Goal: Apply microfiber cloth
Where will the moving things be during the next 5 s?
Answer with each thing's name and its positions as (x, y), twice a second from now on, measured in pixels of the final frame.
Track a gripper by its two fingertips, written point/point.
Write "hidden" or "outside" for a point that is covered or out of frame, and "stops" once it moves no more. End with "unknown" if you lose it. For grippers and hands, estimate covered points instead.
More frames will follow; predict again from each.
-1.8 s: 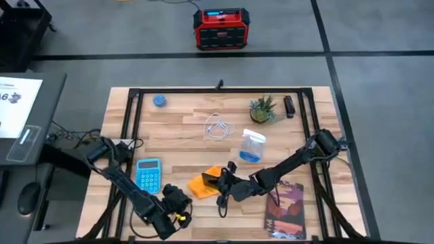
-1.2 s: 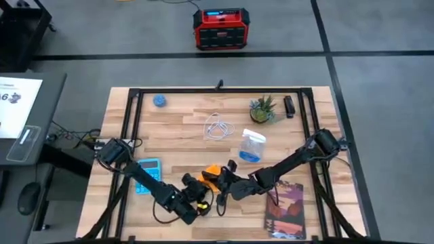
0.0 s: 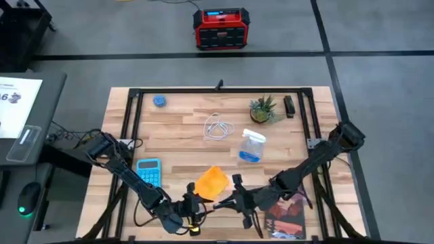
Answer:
black smartphone: (222, 205) (218, 205) (215, 202) (215, 201) (212, 202) (208, 218) (206, 222) (206, 221) (206, 221) (206, 214) (204, 201)
left gripper: (214, 201)/(214, 211) (219, 199)/(217, 207) (216, 199)/(216, 204) (217, 198)/(216, 203) (210, 203)/(209, 206) (206, 216)/(204, 220) (205, 219)/(203, 223) (205, 219)/(203, 223) (205, 218)/(203, 222) (203, 211)/(202, 216) (201, 200)/(201, 205)
right gripper: (218, 203)/(214, 207) (217, 202)/(214, 206) (212, 199)/(213, 203) (216, 195)/(217, 206) (222, 191)/(227, 203) (220, 205)/(222, 209) (215, 211)/(217, 217) (210, 214)/(212, 222) (207, 215)/(209, 221) (206, 208)/(207, 214) (206, 197)/(207, 202)

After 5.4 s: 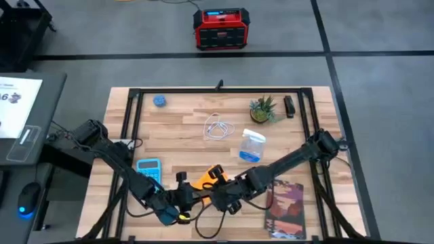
black smartphone: (199, 195) (193, 193) (187, 191) (181, 183) (179, 177) (182, 178) (186, 179) (188, 179) (188, 177) (189, 177) (192, 182)
orange microfiber cloth: (210, 184) (210, 184) (210, 184) (210, 185) (208, 186) (205, 185) (201, 190) (201, 188) (201, 183) (203, 180) (210, 183)
left gripper: (201, 195)/(201, 199) (197, 191)/(197, 196) (193, 188)/(193, 192) (185, 183)/(184, 186) (180, 179)/(180, 183) (182, 179)/(182, 183) (186, 181)/(186, 185) (187, 181)/(187, 184) (188, 180)/(188, 184) (189, 180)/(190, 184) (191, 183)/(191, 187)
right gripper: (201, 191)/(202, 197) (205, 186)/(207, 193) (210, 180)/(212, 190) (206, 182)/(209, 192) (203, 185)/(205, 191) (202, 184)/(203, 188) (200, 191)/(200, 195) (198, 189)/(199, 193) (197, 184)/(197, 188) (196, 181)/(196, 184) (204, 182)/(205, 185)

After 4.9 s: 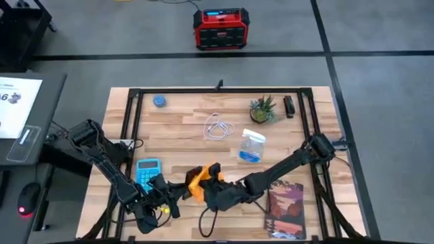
black smartphone: (192, 182) (194, 182) (191, 170) (190, 172) stops
orange microfiber cloth: (205, 183) (233, 184) (254, 192) (256, 187) (258, 181) (256, 190) (246, 211) (243, 208) (241, 209) (236, 212) (231, 205)
left gripper: (191, 184)/(191, 187) (191, 182)/(191, 186) (192, 176)/(192, 179) (192, 175)/(192, 178) (191, 174)/(191, 178) stops
right gripper: (199, 182)/(199, 185) (227, 184)/(229, 186) (248, 192)/(250, 194) (250, 186)/(252, 187) (252, 179)/(254, 181) (250, 185)/(252, 187) (239, 203)/(240, 206) (239, 190)/(241, 200) (242, 192)/(244, 203) (235, 199)/(236, 207) (228, 194)/(229, 201)

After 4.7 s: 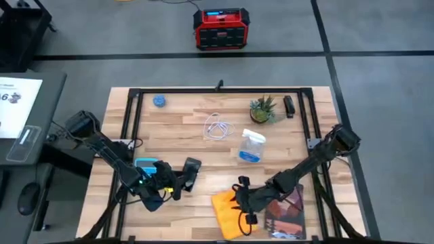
orange microfiber cloth: (234, 213) (229, 200) stops
left gripper: (191, 171)/(194, 177) (191, 171)/(194, 177) (190, 164)/(191, 168) (189, 157)/(189, 159) (175, 139)/(174, 141) (173, 136)/(172, 138) (172, 138)/(171, 140) stops
right gripper: (230, 200)/(231, 207) (227, 190)/(228, 197) (247, 183)/(249, 190) (267, 177)/(270, 183) (267, 172)/(269, 174) (264, 163)/(267, 168) (268, 157)/(270, 162) (271, 152)/(273, 157) (273, 146)/(274, 150) (271, 141)/(272, 144) (271, 140)/(271, 144)

